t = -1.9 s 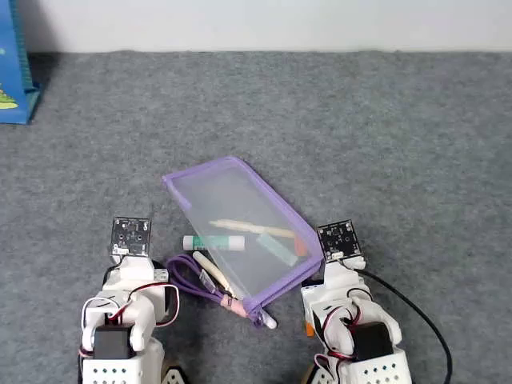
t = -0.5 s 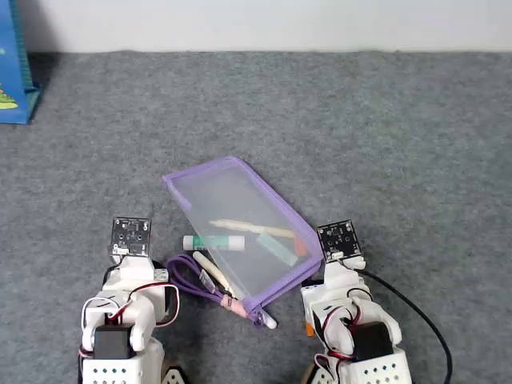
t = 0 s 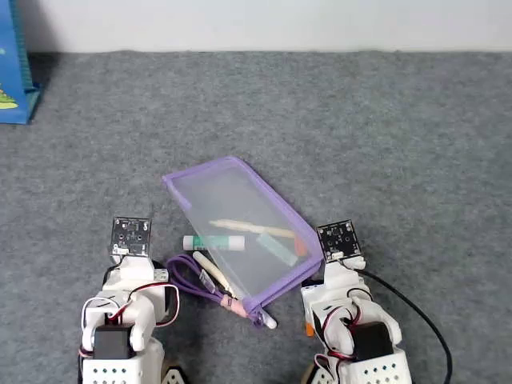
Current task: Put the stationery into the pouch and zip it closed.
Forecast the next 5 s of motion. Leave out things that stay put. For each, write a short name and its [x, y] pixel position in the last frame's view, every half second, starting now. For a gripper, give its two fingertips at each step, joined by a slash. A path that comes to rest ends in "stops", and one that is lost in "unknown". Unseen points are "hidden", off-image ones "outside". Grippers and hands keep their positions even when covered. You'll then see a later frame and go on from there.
purple mesh zipper pouch: [242, 229] [242, 229] [240, 226] [235, 222] [230, 218] [226, 216] [224, 208] [217, 177] [215, 170] stops
right gripper: [312, 279]/[320, 277] [305, 282]/[314, 278] [306, 272]/[318, 269] [300, 262]/[312, 259] [294, 252]/[307, 250] [283, 254]/[298, 250] [261, 255]/[276, 248] [253, 231]/[275, 225] [222, 242]/[251, 238] [216, 240]/[245, 237] [218, 239]/[245, 237]

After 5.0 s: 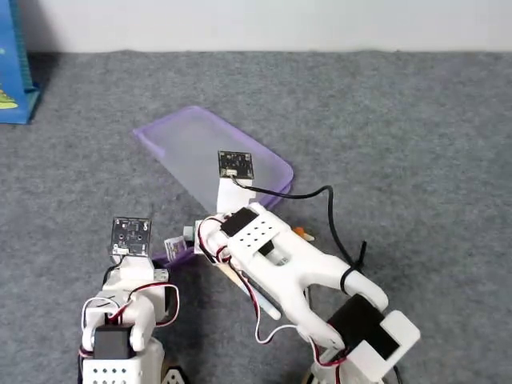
purple mesh zipper pouch: [215, 168] [216, 169] [217, 170] [218, 173] [219, 176] [216, 170] [229, 122] [213, 170] stops
cream and pale blue pen: [239, 282] [239, 283] [238, 284] [238, 286] [238, 288] [238, 289] [242, 284] [233, 294] stops
right gripper: [218, 239]/[245, 237] [225, 238]/[245, 236] [233, 236]/[246, 235] [240, 236]/[250, 234] [248, 236]/[256, 234] [253, 227]/[261, 225] [277, 166]/[285, 162] [253, 162]/[262, 158] [237, 226]/[256, 221] [225, 235]/[250, 231] [221, 245]/[247, 242]

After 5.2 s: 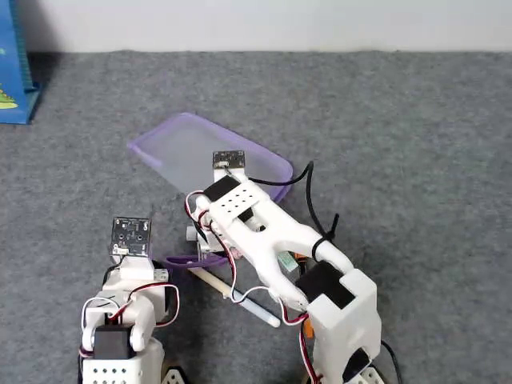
purple mesh zipper pouch: [212, 170] [212, 170] [212, 170] [209, 168] [205, 166] [205, 166] [205, 166] [205, 170] [206, 173] [215, 182] [221, 187]
green and white glue stick: [217, 235] [217, 234] [217, 234] [212, 232] [207, 230] stops
cream and pale blue pen: [233, 294] [233, 294] [233, 294] [233, 295] [233, 296] [233, 296] [234, 296] [237, 298] [241, 300] stops
right gripper: [220, 249]/[246, 246] [225, 244]/[250, 242] [224, 248]/[248, 246] [226, 245]/[250, 241] [232, 241]/[256, 235] [240, 243]/[261, 236] [233, 249]/[246, 244] [239, 248]/[250, 242] [246, 246]/[254, 240] [257, 242]/[264, 236] [263, 240]/[268, 232]

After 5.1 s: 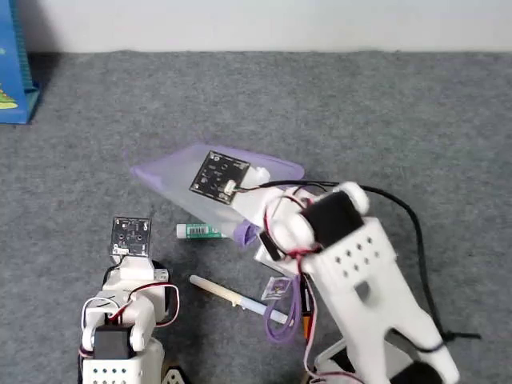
purple mesh zipper pouch: [222, 187] [223, 197] [218, 195] [218, 197] [218, 196] [225, 196] [245, 197] [264, 199] [271, 199] stops
orange and black marker: [304, 283] [304, 283] [304, 283] [304, 283] [304, 283] [307, 283] [314, 284] [321, 284] stops
left gripper: [139, 261]/[147, 261] [146, 246]/[151, 247] [169, 242]/[228, 255] [174, 238]/[235, 250] [172, 238]/[232, 250] [171, 238]/[223, 249] [172, 238]/[206, 245] [174, 238]/[188, 241] [173, 239]/[194, 244] [169, 241]/[217, 251] [177, 244]/[229, 260]
right gripper: [263, 240]/[269, 232] [254, 250]/[260, 242] [240, 248]/[246, 240] [241, 252]/[246, 244] [239, 254]/[245, 246] [241, 260]/[247, 252] [248, 269]/[254, 261] [255, 279]/[260, 271] [254, 280]/[260, 272] stops

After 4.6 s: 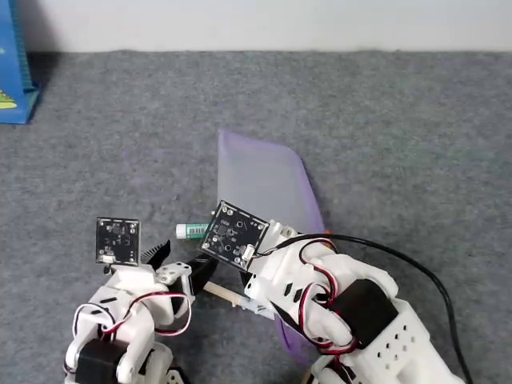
purple mesh zipper pouch: [268, 199] [272, 201] [275, 202] [276, 204] [273, 204] [272, 211] [265, 220] [247, 209] [241, 203] [246, 208] [237, 209]
left gripper: [169, 242]/[222, 253] [179, 245]/[231, 262] [190, 248]/[240, 271] [192, 248]/[241, 273] [188, 244]/[235, 263] [186, 238]/[215, 247] [182, 237]/[190, 240] [169, 235]/[176, 236] [165, 235]/[183, 239] [177, 240]/[211, 250] [173, 237]/[182, 241]
right gripper: [247, 276]/[253, 268] [252, 280]/[257, 272] [256, 283]/[261, 275] [258, 285]/[263, 277] [254, 291]/[260, 283] [248, 302]/[256, 290] [259, 296]/[273, 276] [292, 286]/[315, 255] [313, 288]/[341, 250] [307, 290]/[334, 247] [310, 285]/[338, 245]

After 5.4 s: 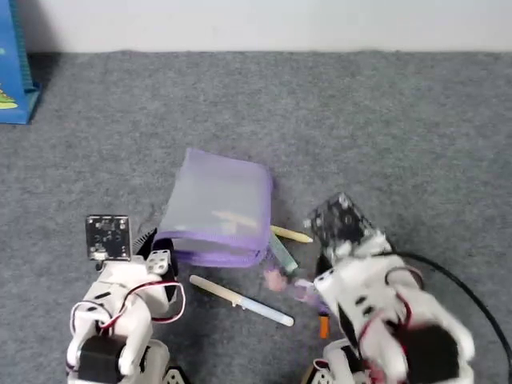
purple mesh zipper pouch: [217, 210] [206, 218] [184, 222] [175, 222] stops
orange and black marker: [324, 284] [321, 284] [318, 284] [320, 283] [321, 282] [321, 282] [321, 282] [324, 286] [323, 287] [303, 271] [284, 250]
left gripper: [157, 230]/[165, 235] [143, 229]/[151, 233] [119, 225]/[126, 227] [111, 226]/[118, 227] stops
right gripper: [320, 265]/[354, 238] [318, 243]/[353, 229] [310, 235]/[344, 230] [306, 242]/[339, 238] [308, 246]/[340, 242] [312, 246]/[344, 243] [315, 255]/[345, 253] [322, 256]/[342, 254] [317, 252]/[330, 251] [293, 236]/[308, 232] [273, 222]/[289, 214]

